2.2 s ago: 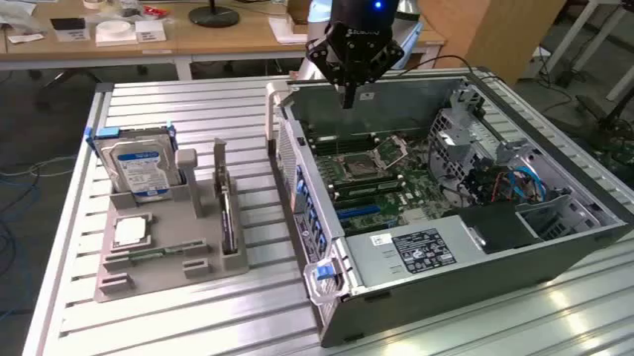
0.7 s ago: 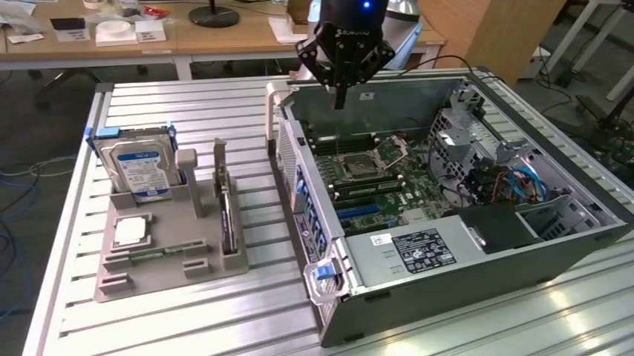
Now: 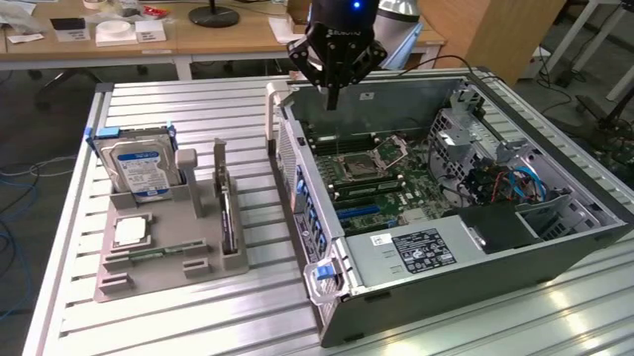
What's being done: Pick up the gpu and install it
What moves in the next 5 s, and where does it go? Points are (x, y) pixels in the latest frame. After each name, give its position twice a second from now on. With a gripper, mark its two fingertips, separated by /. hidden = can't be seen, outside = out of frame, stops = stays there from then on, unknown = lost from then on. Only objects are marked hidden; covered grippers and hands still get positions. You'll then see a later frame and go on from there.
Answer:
gripper: (328, 108)/(328, 109) (323, 109)/(323, 109) (319, 110)/(319, 110) (315, 110)/(314, 110) (311, 111)/(311, 111) (306, 112)/(306, 112) (302, 113)/(301, 113) (296, 114)/(295, 114) (291, 115)/(291, 115) (286, 116)/(286, 116) (282, 117)/(281, 117)

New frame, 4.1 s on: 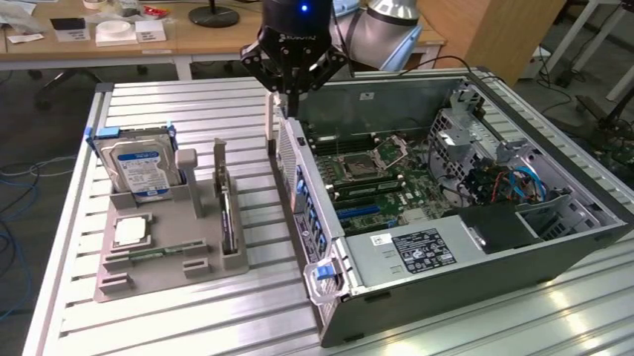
gripper: (290, 115)/(290, 115) (285, 116)/(285, 116) (280, 118)/(280, 118) (276, 119)/(275, 119) (271, 120)/(270, 120) (266, 121)/(265, 121) (260, 122)/(260, 122) (255, 124)/(255, 124) (250, 125)/(250, 125) (245, 126)/(244, 126) (239, 128)/(239, 128)

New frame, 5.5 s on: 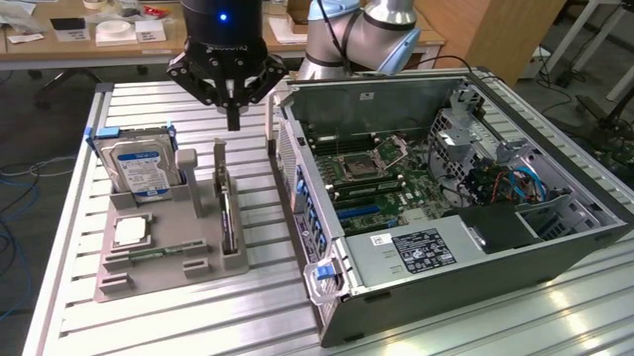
gripper: (233, 129)/(233, 129) (227, 131)/(226, 131) (219, 133)/(219, 133) (218, 133)/(217, 133) (218, 133)/(217, 133) (218, 133)/(217, 133) (225, 133)/(210, 134) (232, 132)/(203, 133) (238, 130)/(196, 132) stops

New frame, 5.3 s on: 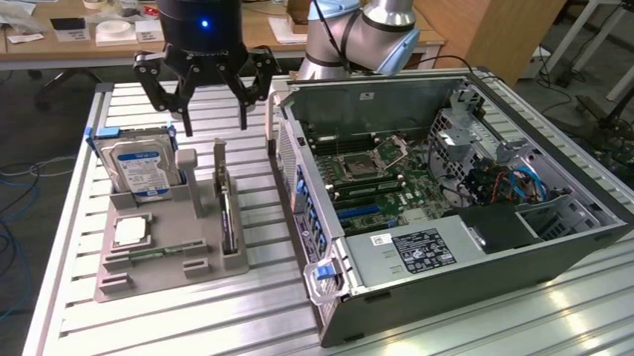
gripper: (240, 129)/(192, 134) (240, 134)/(191, 139) (240, 138)/(191, 144) (241, 141)/(192, 147) (242, 145)/(194, 150) (243, 147)/(195, 153) (244, 150)/(197, 156) (245, 155)/(198, 161) (245, 159)/(199, 166) (245, 164)/(200, 170) (245, 167)/(200, 174)

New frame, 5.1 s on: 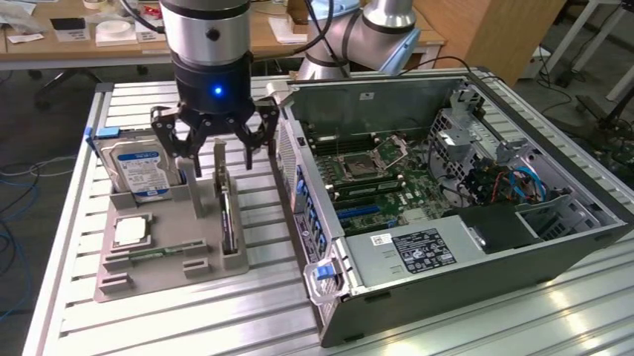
gripper: (245, 168)/(201, 174) (246, 171)/(201, 177) (246, 174)/(202, 180) (246, 177)/(203, 184) (246, 181)/(203, 188) (246, 184)/(203, 191) (246, 186)/(203, 193) (246, 190)/(203, 196) (248, 191)/(205, 197) (248, 194)/(206, 199) (248, 198)/(207, 203)

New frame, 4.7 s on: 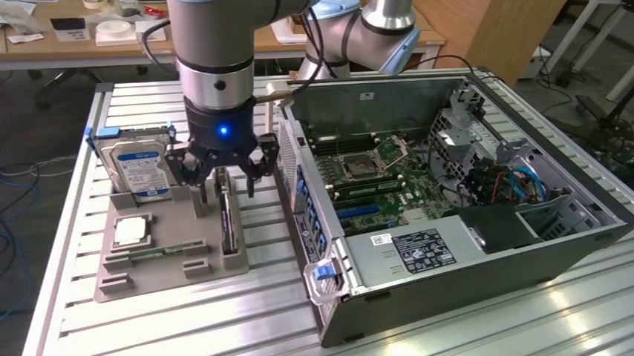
gripper: (248, 195)/(206, 200) (248, 199)/(207, 204) (246, 202)/(206, 207) (245, 203)/(206, 208) (243, 206)/(204, 211) (243, 210)/(204, 215) (243, 212)/(205, 217) (243, 212)/(205, 217) (244, 212)/(206, 217) stops

